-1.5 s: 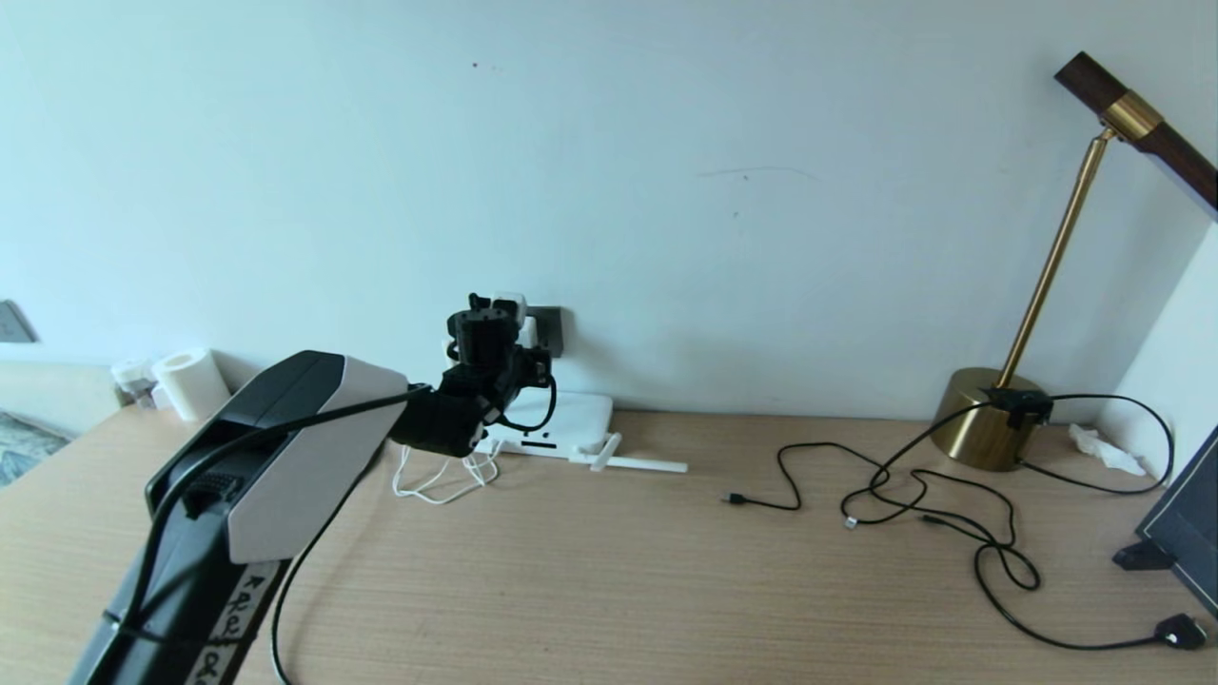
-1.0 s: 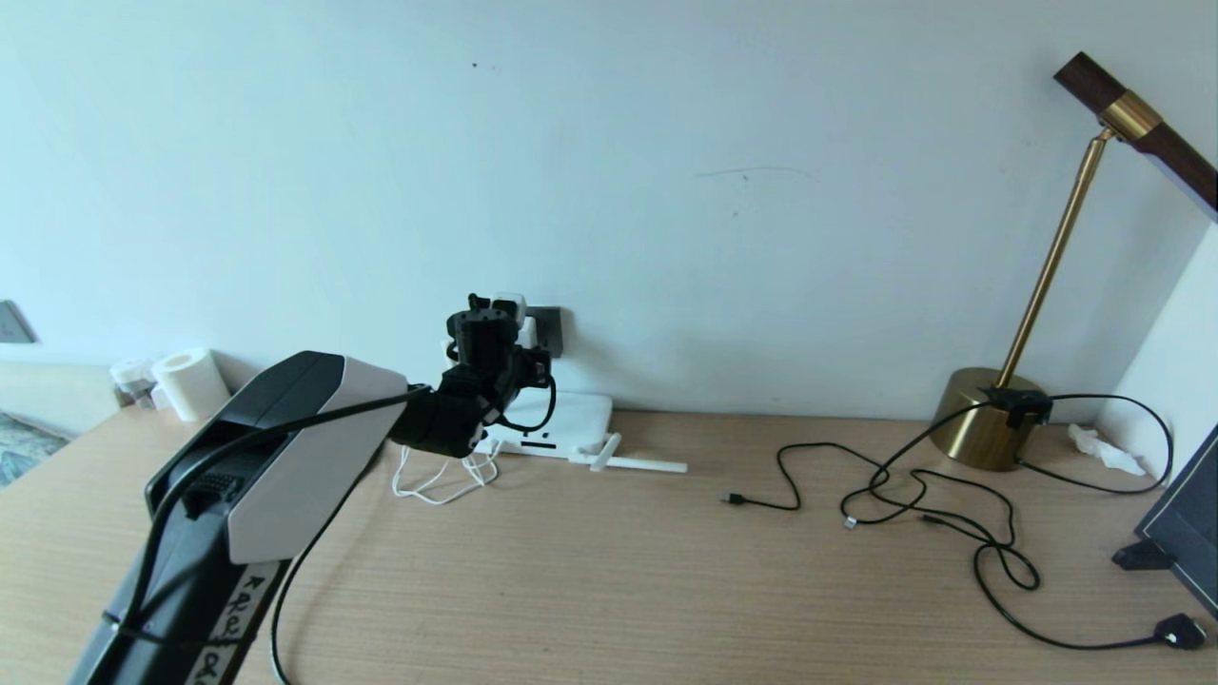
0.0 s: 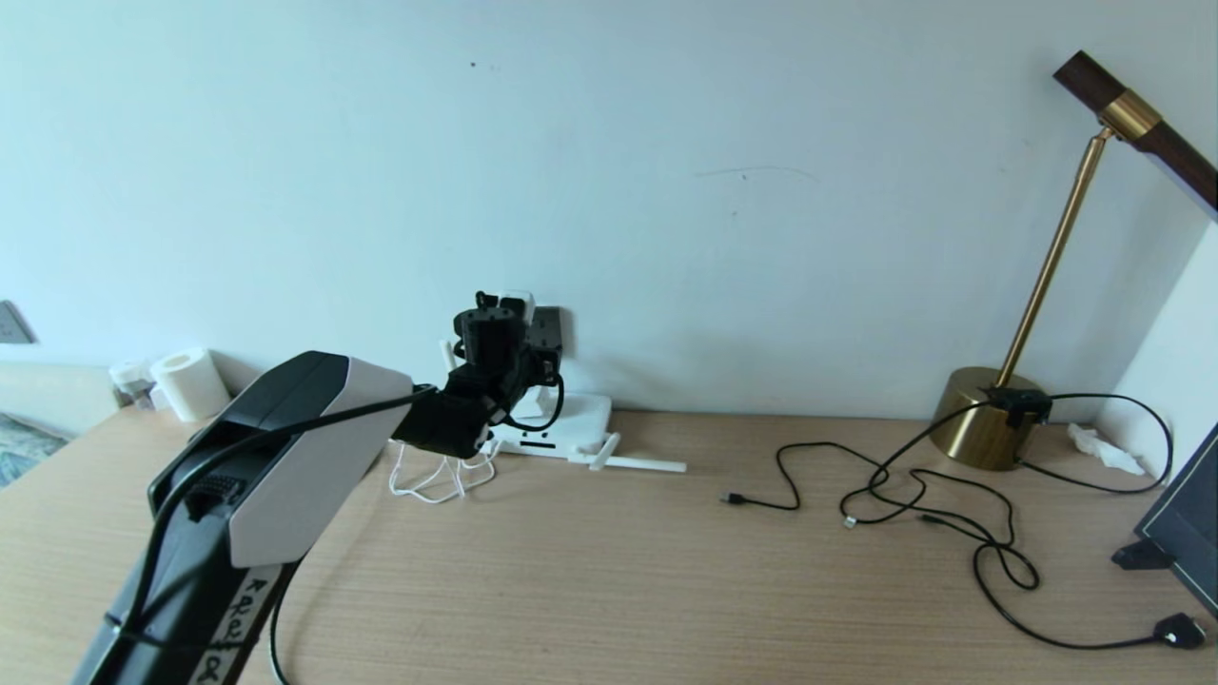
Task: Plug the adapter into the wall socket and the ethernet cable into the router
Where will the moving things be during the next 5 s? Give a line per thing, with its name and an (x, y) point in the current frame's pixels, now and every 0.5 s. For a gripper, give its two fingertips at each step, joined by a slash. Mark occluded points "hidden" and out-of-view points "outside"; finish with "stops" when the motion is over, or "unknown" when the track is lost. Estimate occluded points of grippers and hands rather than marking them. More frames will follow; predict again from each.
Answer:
white power adapter: (516, 314) (516, 332) (531, 358) (550, 333) (550, 333) (539, 336) (531, 349) (523, 356) (520, 366) (520, 374) (520, 376)
robot's left gripper: (511, 344)/(557, 350) (503, 349)/(561, 357) (507, 396)/(571, 421) (519, 381)/(588, 398) (512, 405)/(581, 410) (508, 405)/(575, 400) (506, 408)/(571, 401) (500, 398)/(566, 390) (496, 410)/(563, 401) stops

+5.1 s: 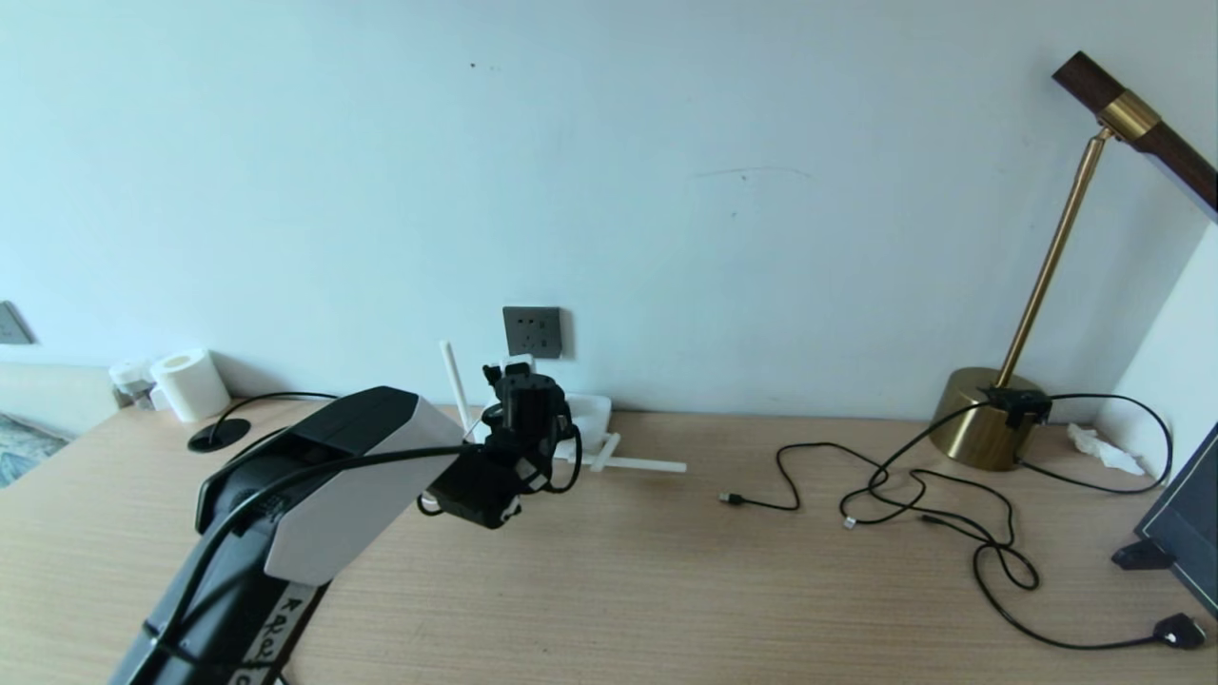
white power adapter: (520, 377) (520, 377) (512, 378) (503, 379) (485, 383) (499, 369) (510, 357) (510, 352) (506, 353) (483, 343) (482, 339)
robot's left gripper: (508, 409)/(557, 402) (515, 409)/(550, 404) (514, 387)/(549, 375) (486, 401)/(501, 369) (468, 409)/(474, 373) (486, 382)/(489, 345) (501, 377)/(505, 344) (502, 374)/(505, 341) (499, 372)/(501, 340) (480, 362)/(480, 331) (478, 357)/(479, 326)

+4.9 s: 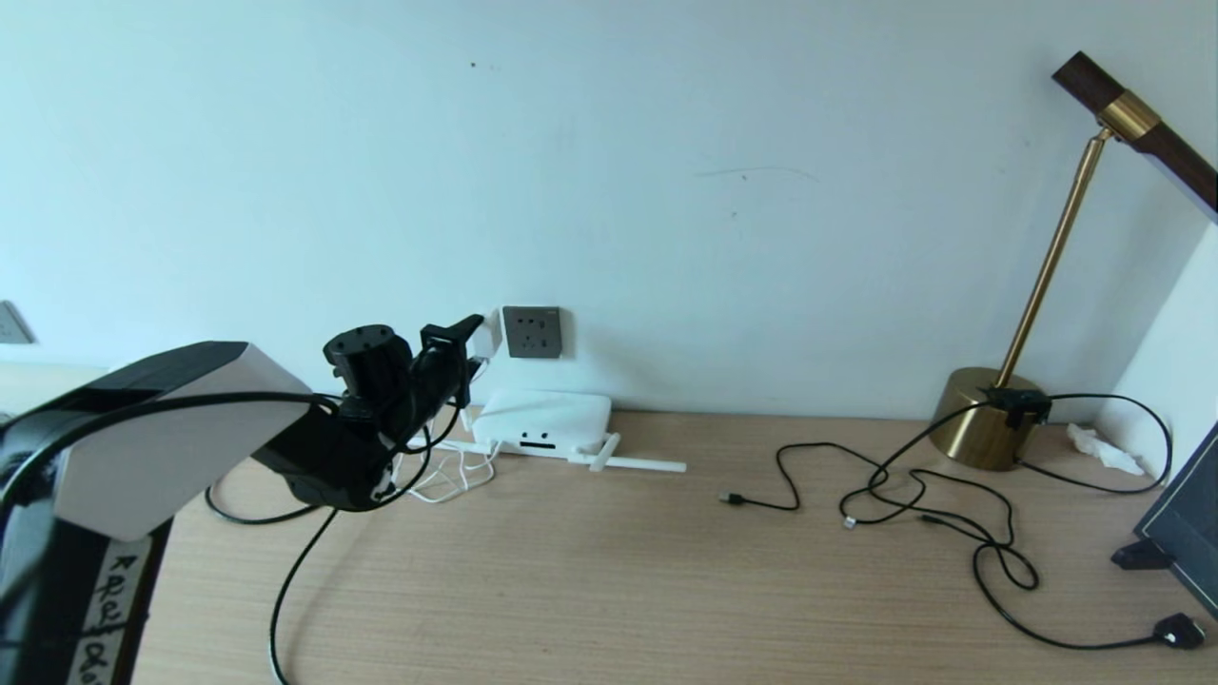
white power adapter: (483, 337) (480, 344) (480, 348) (486, 343) (499, 344) (511, 344) (513, 344) (513, 344) (512, 344) stops
robot's left gripper: (479, 356)/(480, 325) (477, 363)/(477, 333) (478, 368)/(479, 338) (485, 362)/(486, 333) (498, 364)/(499, 334) stops

